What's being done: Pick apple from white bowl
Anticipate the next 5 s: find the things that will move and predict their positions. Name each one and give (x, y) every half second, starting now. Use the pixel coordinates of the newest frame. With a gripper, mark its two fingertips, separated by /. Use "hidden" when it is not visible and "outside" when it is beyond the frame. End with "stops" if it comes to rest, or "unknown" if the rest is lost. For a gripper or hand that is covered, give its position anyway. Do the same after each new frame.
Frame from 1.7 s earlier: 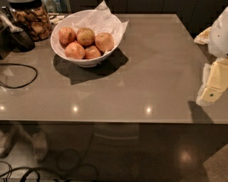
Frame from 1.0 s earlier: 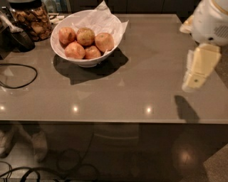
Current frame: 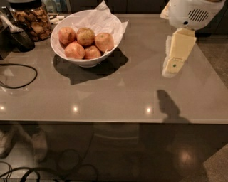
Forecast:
robot gripper: (167, 75)/(161, 16) (154, 64)/(147, 9) (147, 57)/(141, 2) (140, 53)/(137, 1) (131, 45)/(128, 0) (124, 41)/(122, 1) (120, 39)/(118, 2) (117, 38)/(115, 5) (115, 38)/(114, 8) (113, 38)/(112, 11) (110, 39)/(110, 15)

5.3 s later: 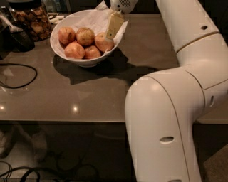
robot gripper: (108, 40)/(108, 17) (107, 41)/(107, 20) (105, 43)/(106, 22) (104, 44)/(105, 24) (104, 45)/(105, 26) (104, 47)/(105, 28) (103, 48)/(105, 29) (103, 50)/(105, 32) (104, 50)/(105, 34) (104, 51)/(105, 35) (104, 51)/(105, 36)

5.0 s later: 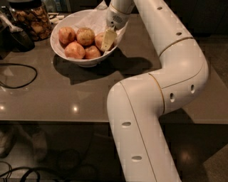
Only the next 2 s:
red-yellow apple: (104, 42) (105, 36) (105, 32) (101, 28) (97, 25)
robot gripper: (104, 51)/(105, 36) (104, 45)/(105, 30) (104, 42)/(106, 27) (101, 38)/(102, 23) (98, 35)/(98, 18)

